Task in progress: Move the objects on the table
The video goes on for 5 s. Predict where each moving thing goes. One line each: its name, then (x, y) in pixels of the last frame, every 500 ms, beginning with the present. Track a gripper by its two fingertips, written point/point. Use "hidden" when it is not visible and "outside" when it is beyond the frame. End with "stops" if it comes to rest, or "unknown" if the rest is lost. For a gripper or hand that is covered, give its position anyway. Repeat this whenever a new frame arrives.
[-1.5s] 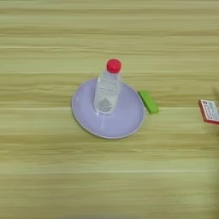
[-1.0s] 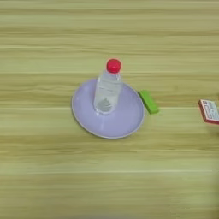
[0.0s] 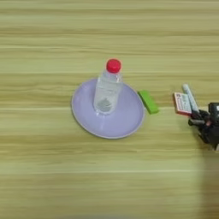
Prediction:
small red and white box: (182, 104) (176, 103) (169, 101) (164, 100) (164, 100) (164, 100) (164, 100) (164, 100) (165, 100) (173, 101) (173, 101)
white marker with black cap: (194, 106) (196, 106) (198, 105) stops
black robot gripper: (191, 114)/(199, 110) (193, 112)/(202, 110) (195, 111)/(205, 109) (195, 107)/(208, 107) (188, 98)/(213, 97) (177, 89)/(212, 88) (156, 86)/(191, 86) (153, 91)/(186, 89) (155, 95)/(187, 92) (164, 97)/(197, 94) (162, 97)/(194, 94)

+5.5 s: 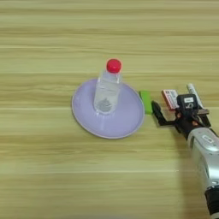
small red and white box: (172, 101) (172, 101) (172, 101) (168, 100) (167, 100) (167, 101) (167, 101) (168, 94) (156, 92) (139, 94) (131, 96)
black robot gripper: (153, 101)/(185, 97) (154, 100)/(185, 96) (155, 99)/(181, 95) (158, 99)/(176, 96) (159, 99)/(175, 97) (159, 99)/(176, 97) (160, 100)/(176, 97) (160, 94)/(176, 91) (149, 93)/(164, 89) (132, 95)/(146, 90) (122, 97)/(136, 91)

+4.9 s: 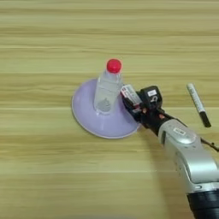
small red and white box: (131, 96) (130, 96) (128, 101) stops
clear bottle with red cap: (108, 88) (108, 88) (108, 88) (108, 88) (108, 88) (108, 88) (108, 88) (109, 88) (109, 87) (110, 86) (111, 85)
black robot gripper: (123, 98)/(137, 91) (121, 97)/(135, 91) (119, 97)/(136, 90) (119, 98)/(144, 89) (117, 103)/(147, 93) (108, 110)/(137, 97) (100, 104)/(128, 90) (96, 97)/(125, 84) (93, 91)/(122, 80) (92, 86)/(121, 77) (94, 83)/(120, 76)

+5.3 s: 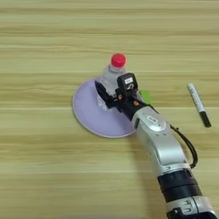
clear bottle with red cap: (112, 83) (136, 73) (160, 62) (175, 63) (176, 73) (175, 76) (174, 76) (174, 76) (174, 77) (174, 77) (171, 77)
purple plate: (109, 107) (111, 107) (113, 106) stops
black robot gripper: (95, 81)/(120, 75) (119, 68)/(144, 66) (143, 55)/(169, 57) (160, 56)/(183, 58) (162, 67)/(184, 67) (160, 70)/(185, 70) (158, 71)/(185, 70) (155, 71)/(187, 71) (152, 72)/(188, 72) (151, 76)/(188, 75) (147, 91)/(183, 90)

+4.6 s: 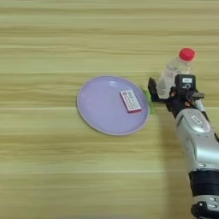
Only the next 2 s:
black robot gripper: (151, 78)/(188, 77) (146, 95)/(182, 93) (139, 101)/(174, 97) (125, 109)/(157, 104) (114, 116)/(146, 108)

